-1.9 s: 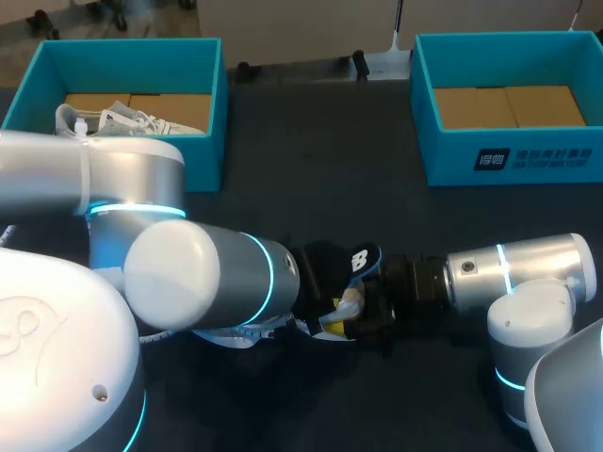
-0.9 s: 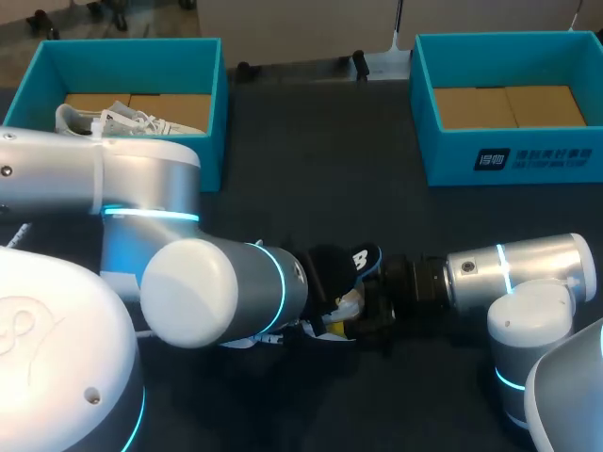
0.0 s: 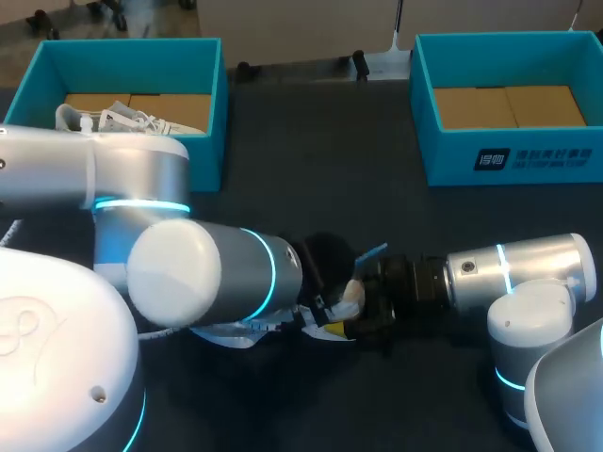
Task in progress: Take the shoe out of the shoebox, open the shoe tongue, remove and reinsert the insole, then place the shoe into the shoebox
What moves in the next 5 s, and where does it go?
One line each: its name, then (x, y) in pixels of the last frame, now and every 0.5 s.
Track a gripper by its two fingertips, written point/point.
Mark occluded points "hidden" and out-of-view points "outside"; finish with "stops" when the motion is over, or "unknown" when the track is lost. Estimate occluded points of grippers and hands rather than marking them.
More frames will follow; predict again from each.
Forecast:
blue and black insole: (315, 282) (340, 262) (370, 237) (375, 200) (357, 161) (327, 136) (292, 110) (279, 98) (261, 98) (241, 100) (229, 102)
robot's left gripper: (331, 278)/(332, 280) (351, 258)/(352, 260) (386, 232)/(387, 234) (397, 196)/(398, 198) (368, 154)/(368, 156) (334, 143)/(334, 145) (303, 90)/(303, 92) (283, 73)/(283, 75) (241, 66)/(241, 69) (224, 76)/(224, 78) (225, 74)/(224, 76)

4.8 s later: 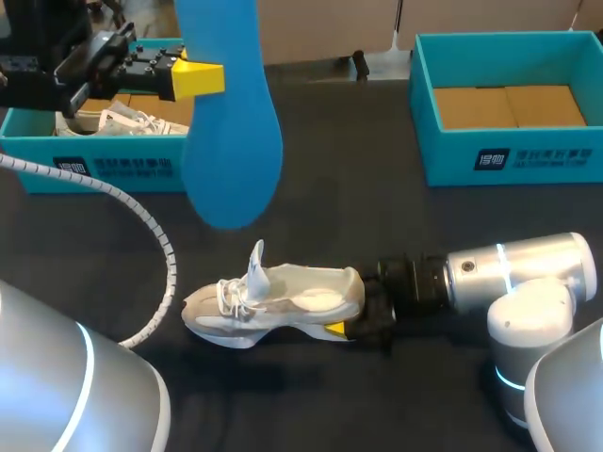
robot's right gripper: (324, 327)/(324, 289) (336, 324)/(337, 281) (340, 307)/(343, 265) (334, 294)/(341, 253) (326, 287)/(334, 248) (328, 298)/(335, 253) (324, 299)/(330, 253) (314, 284)/(316, 239) (306, 289)/(308, 248) (307, 291)/(309, 267) (308, 282)/(308, 280)

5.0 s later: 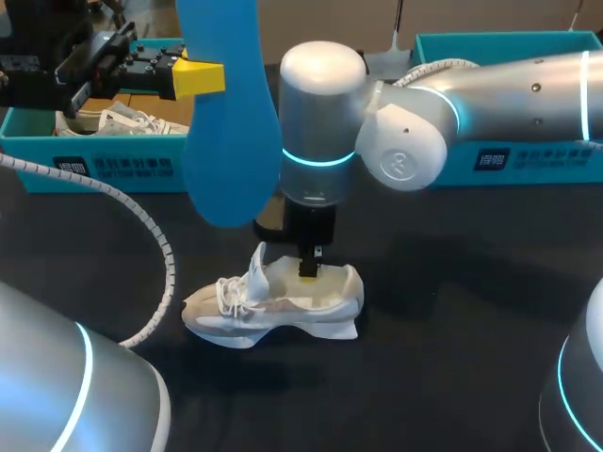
white sneaker: (274, 303) (269, 286) (268, 275) (276, 272) (292, 270) (306, 274) (312, 279) (314, 283) stops
robot's right gripper: (308, 282)/(308, 280) (305, 271)/(306, 269) (307, 272)/(308, 270) (312, 273)/(314, 272) (321, 281)/(323, 281) (337, 290)/(339, 290) (338, 300)/(340, 300) (339, 305)/(341, 305) (322, 293)/(356, 294) (329, 273)/(377, 274) (348, 224)/(392, 234)

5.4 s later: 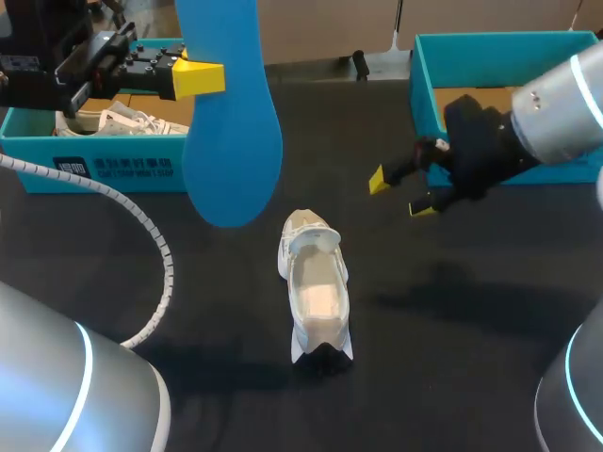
blue and black insole: (229, 101) (229, 101) (229, 101) (231, 99) (233, 97) (241, 84) (248, 103) (255, 123) (264, 142) (272, 146) (285, 160)
robot's left gripper: (225, 75)/(224, 77) (225, 75)/(224, 76) (225, 75)/(224, 76) (225, 75)/(224, 76) (230, 84)/(230, 86) (242, 88)/(241, 91) (245, 99)/(244, 103) (251, 120)/(251, 124) (261, 147)/(261, 149) (266, 145)/(265, 148) (289, 167)/(289, 169)
robot's right gripper: (372, 191)/(408, 210) (378, 178)/(405, 204) (379, 160)/(394, 195) (374, 163)/(384, 198) (386, 152)/(388, 191) stops

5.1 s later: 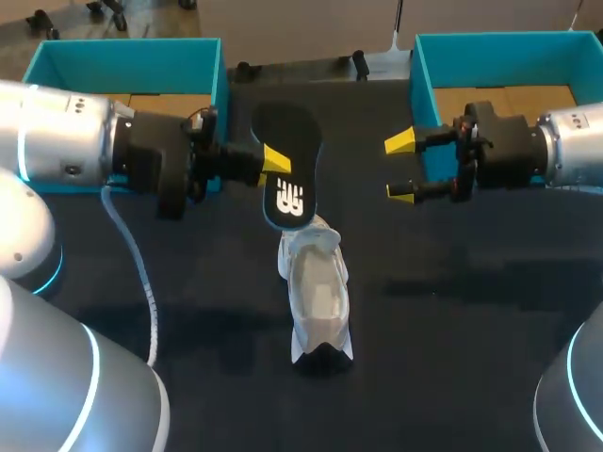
blue and black insole: (287, 163) (298, 164) (302, 168) (314, 170) (321, 172) stops
robot's left gripper: (289, 169)/(289, 171) (302, 172)/(301, 173) (308, 178)/(307, 180) (320, 175)/(319, 176) (326, 181)/(325, 182) (330, 180)/(330, 181) stops
robot's right gripper: (386, 152)/(388, 190) (385, 152)/(387, 190) (385, 151)/(387, 190) (385, 151)/(387, 190) (373, 138)/(377, 178) (357, 139)/(363, 179) (340, 142)/(349, 181) (335, 155)/(341, 177) (329, 155)/(334, 173) stops

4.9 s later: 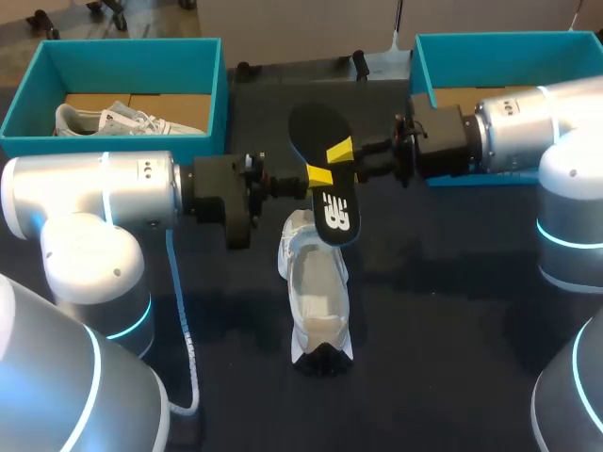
robot's left gripper: (331, 180)/(330, 181) (331, 180)/(330, 181) (331, 180)/(330, 181) (321, 168)/(315, 191) (279, 143)/(263, 183) (270, 105)/(253, 151) (278, 75)/(248, 127) (301, 40)/(258, 87) (324, 40)/(268, 72) (349, 42)/(287, 60) (364, 51)/(300, 56)
robot's right gripper: (328, 160)/(331, 171) (328, 162)/(330, 170) (329, 166)/(329, 167) (330, 168)/(330, 170) (331, 173)/(332, 175) stops

